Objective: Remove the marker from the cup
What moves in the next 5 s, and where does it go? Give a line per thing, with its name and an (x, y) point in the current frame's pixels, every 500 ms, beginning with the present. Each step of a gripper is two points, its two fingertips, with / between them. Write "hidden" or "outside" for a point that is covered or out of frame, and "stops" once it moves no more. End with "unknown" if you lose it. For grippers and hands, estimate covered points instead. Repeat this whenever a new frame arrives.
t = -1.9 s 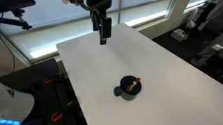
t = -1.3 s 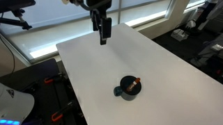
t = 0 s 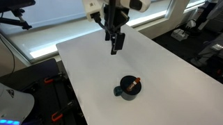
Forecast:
gripper: (113, 54)/(108, 41) (115, 55)/(109, 42) (127, 59)/(122, 47) (138, 64)/(134, 52) (138, 70)/(133, 58) (139, 80)/(135, 66) (138, 80)/(134, 67) (139, 83)/(136, 70) (139, 84)/(135, 71) (141, 86)/(137, 73) (140, 86)/(137, 75)

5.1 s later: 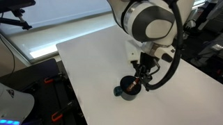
red marker: (133, 85) (130, 85) (130, 86) (131, 87) (131, 87) (131, 88) (132, 89) (132, 89) (131, 87) (131, 89) (130, 91)
dark teal mug: (129, 88) (128, 90) (128, 91) (128, 91) (128, 91) (128, 91) (128, 91) (128, 91) (128, 91) (127, 92) (130, 96)
gripper: (139, 85)/(137, 77) (138, 81)/(138, 80) (138, 83)/(137, 78) (140, 85)/(135, 72) (138, 90)/(133, 76) (136, 90)/(133, 78) (134, 87)/(133, 83) (134, 88)/(133, 83) (137, 91)/(133, 78) (138, 92)/(133, 79) (137, 90)/(135, 84)

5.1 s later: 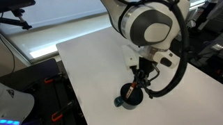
red marker: (130, 91) (133, 94) (136, 94) stops
dark teal mug: (130, 97) (137, 99) stops
gripper: (136, 89)/(135, 84) (136, 88)/(135, 86) (141, 92)/(137, 81) (144, 99)/(139, 83) (143, 100)/(137, 84) (141, 101)/(135, 84) (136, 99)/(131, 83) (136, 96)/(130, 81) (137, 93)/(131, 78) (140, 92)/(132, 78) (142, 92)/(134, 78)

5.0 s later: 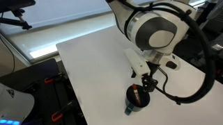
red marker: (137, 94) (137, 94) (137, 94) (137, 94) (137, 97) (137, 99) (137, 99) (137, 98) (137, 96) (137, 88) (143, 80)
gripper: (142, 92)/(134, 78) (145, 93)/(136, 78) (147, 98)/(137, 82) (141, 99)/(132, 84) (139, 98)/(132, 86) (137, 96)/(132, 87) (137, 94)/(133, 89) (137, 93)/(134, 89) (138, 92)/(136, 88) (143, 85)/(141, 80) (152, 76)/(150, 72)

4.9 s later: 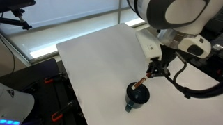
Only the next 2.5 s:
red marker: (141, 81) (154, 70) (165, 64) (171, 70) (168, 78) (165, 87)
gripper: (151, 78)/(149, 74) (164, 65)/(162, 60) (176, 58)/(174, 54) (178, 66)/(176, 62) (180, 79)/(178, 74) (177, 87)/(176, 83)

